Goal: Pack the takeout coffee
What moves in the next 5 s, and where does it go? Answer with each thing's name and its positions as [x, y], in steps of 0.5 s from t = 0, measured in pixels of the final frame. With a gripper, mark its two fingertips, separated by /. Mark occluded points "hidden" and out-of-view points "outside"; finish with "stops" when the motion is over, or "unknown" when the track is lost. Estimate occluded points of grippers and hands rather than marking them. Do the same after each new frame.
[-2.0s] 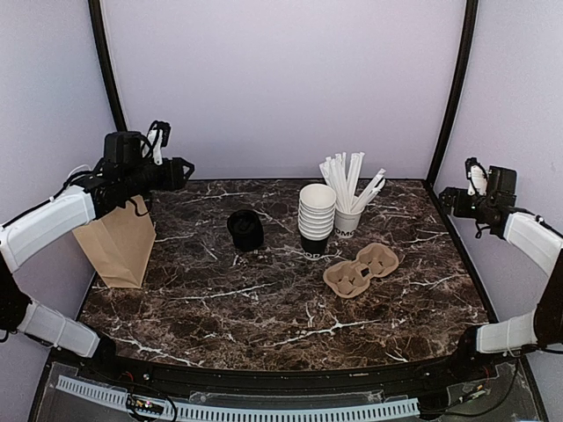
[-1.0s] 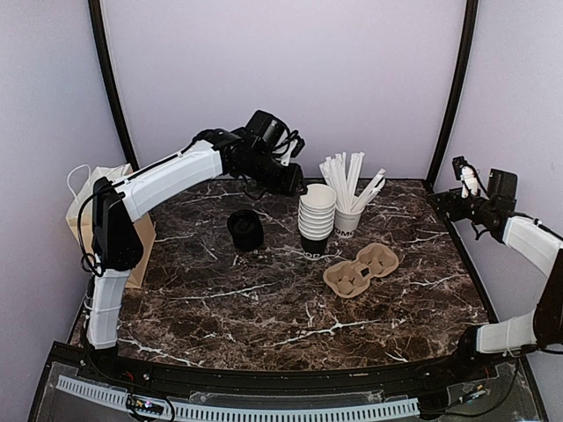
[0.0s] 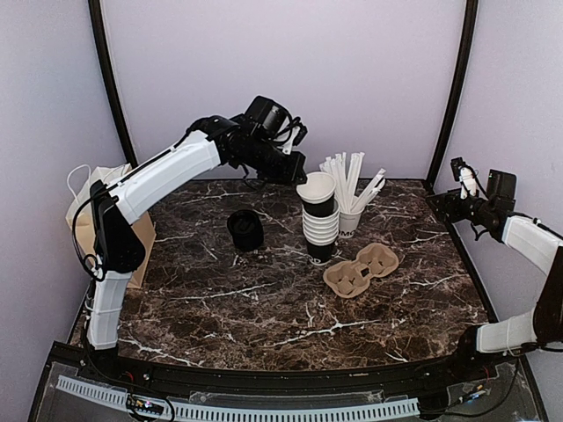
black paper coffee cup: [318, 197] [286, 163] [270, 240] [274, 270] [283, 279] [284, 283] [280, 283] stops
robot's left gripper: [304, 181]/[306, 182] [272, 133]/[274, 133] [254, 230]/[255, 230] [270, 251]/[271, 252] [276, 259]/[277, 260] [274, 263]/[277, 264] [271, 261]/[276, 263] [245, 195]/[268, 203] [242, 206]/[257, 214] [240, 222]/[253, 232] [247, 225]/[256, 233]
robot's right gripper: [427, 199]/[449, 193] [426, 200]/[448, 194] [425, 203]/[446, 197] [424, 204]/[445, 198] [424, 204]/[445, 198] [423, 204]/[444, 198] stops

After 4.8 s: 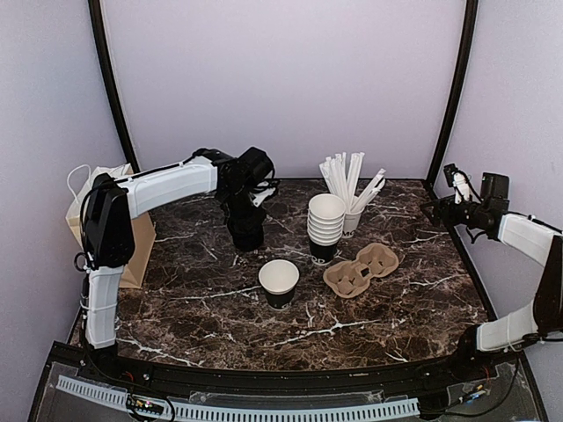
black plastic lid: [245, 222] [245, 222] [249, 216] [253, 208] [262, 190] [283, 155] [293, 152] [291, 144] stops
robot's left gripper: [245, 223]/[256, 232] [250, 227]/[256, 232] [252, 227]/[257, 232] [254, 224]/[256, 226] [273, 202]/[276, 203] [286, 156]/[288, 157] [289, 155]/[290, 156] [288, 147]/[288, 147] stops
robot's right gripper: [421, 207]/[442, 201] [420, 208]/[441, 202] [420, 208]/[441, 202] [420, 209]/[441, 203] [420, 206]/[440, 200] [379, 160]/[387, 150] [320, 158]/[324, 154] [307, 146]/[310, 150] [294, 141]/[297, 147] stops

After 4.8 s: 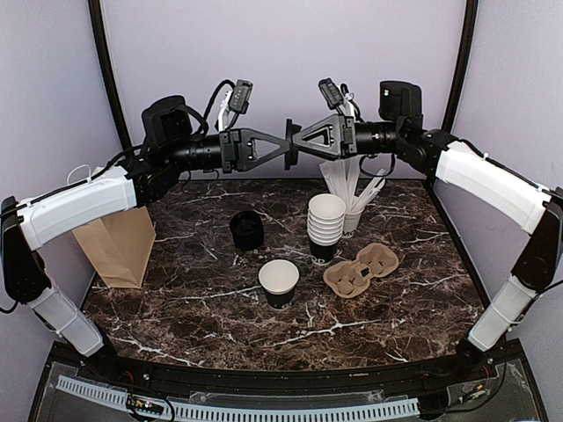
black paper coffee cup: [279, 283] [279, 283] [279, 283] [279, 283] [284, 286] [295, 293] [300, 296] stops
black plastic lid: [291, 144] [290, 149] [295, 176] [297, 206] [298, 237] [304, 263] [304, 278] [302, 281] stops
robot's left gripper: [289, 146]/[288, 146] [289, 149]/[289, 150] [263, 166]/[270, 170] [234, 261]/[247, 263] [256, 277]/[267, 280] [280, 282]/[290, 285] [271, 291]/[281, 294] [266, 290]/[276, 293] stops
robot's right gripper: [293, 140]/[295, 146] [293, 144]/[293, 149] [296, 169]/[303, 163] [297, 211]/[304, 193] [299, 242]/[303, 218] [303, 269]/[302, 244] [309, 288]/[304, 262] [302, 298]/[295, 270] [305, 295]/[298, 267] [309, 291]/[301, 263] [304, 298]/[295, 270]

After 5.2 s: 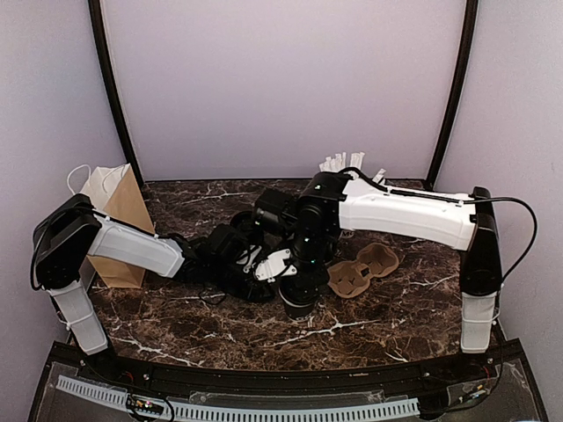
robot's left gripper: [264, 294]/[274, 296] [265, 293]/[275, 296] [250, 274]/[263, 275] [263, 272]/[274, 270] [272, 281]/[283, 278] [277, 289]/[286, 286] [279, 290]/[287, 287] [281, 293]/[290, 290] [276, 291]/[286, 288] [271, 288]/[282, 285] [268, 294]/[280, 291]
robot's right gripper: [304, 300]/[295, 269] [304, 298]/[293, 262] [318, 244]/[321, 214] [342, 265]/[351, 254] [328, 267]/[335, 262] [323, 273]/[328, 270] [319, 282]/[324, 279] [319, 283]/[324, 279] [314, 280]/[320, 275] stops

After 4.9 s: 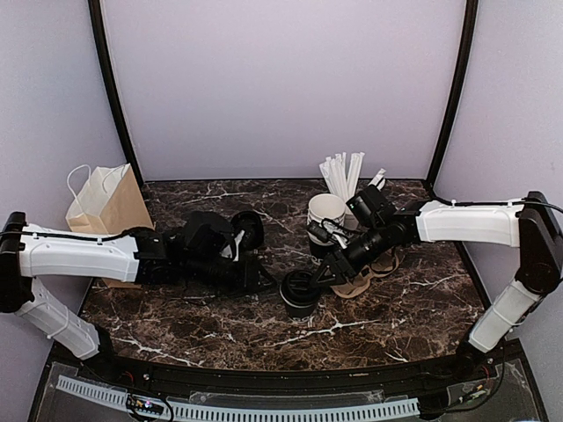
black plastic lid: [300, 288] [303, 286] [303, 287] [304, 288] [303, 288] [301, 288] [301, 288] [302, 288] [308, 286] stops
robot's left gripper: [263, 288]/[276, 285] [276, 296]/[286, 293] [269, 297]/[280, 293] [280, 298]/[288, 294] [279, 294]/[287, 291] [277, 286]/[284, 283] [277, 289]/[285, 286] [282, 289]/[283, 289] [287, 288]/[288, 288] [290, 284]/[293, 283] [285, 282]/[290, 281]
robot's right gripper: [312, 284]/[320, 278] [312, 283]/[321, 277] [311, 286]/[320, 279] [309, 288]/[318, 280] [310, 287]/[318, 280] [309, 288]/[318, 280] [309, 288]/[317, 280] [308, 288]/[317, 281] [313, 290]/[321, 282] [319, 286]/[326, 280] [326, 279]/[333, 275]

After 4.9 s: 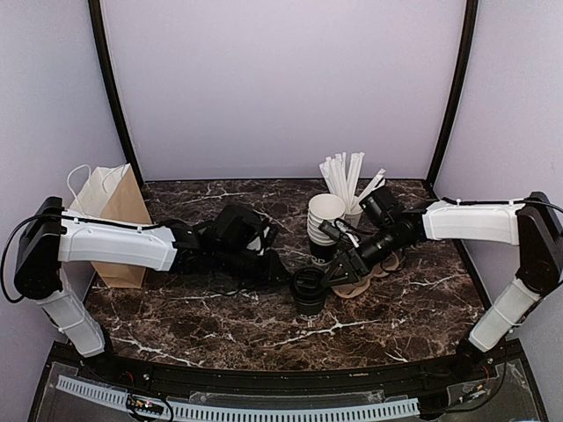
robot's left gripper: [286, 282]/[290, 281] [288, 282]/[292, 282] [292, 283]/[296, 283] [291, 288]/[294, 286] [294, 287]/[298, 285] [293, 281]/[300, 281] [295, 280]/[302, 280] [294, 268]/[304, 269] [290, 294]/[302, 297] [289, 291]/[301, 293] [275, 258]/[287, 260]
robot's right gripper: [324, 283]/[331, 278] [326, 279]/[331, 276] [325, 280]/[328, 280] [325, 280]/[327, 281] [325, 279]/[330, 280] [328, 285]/[333, 283] [329, 288]/[333, 287] [333, 294]/[337, 292] [338, 303]/[341, 298] [343, 298]/[345, 290] [343, 291]/[346, 283]

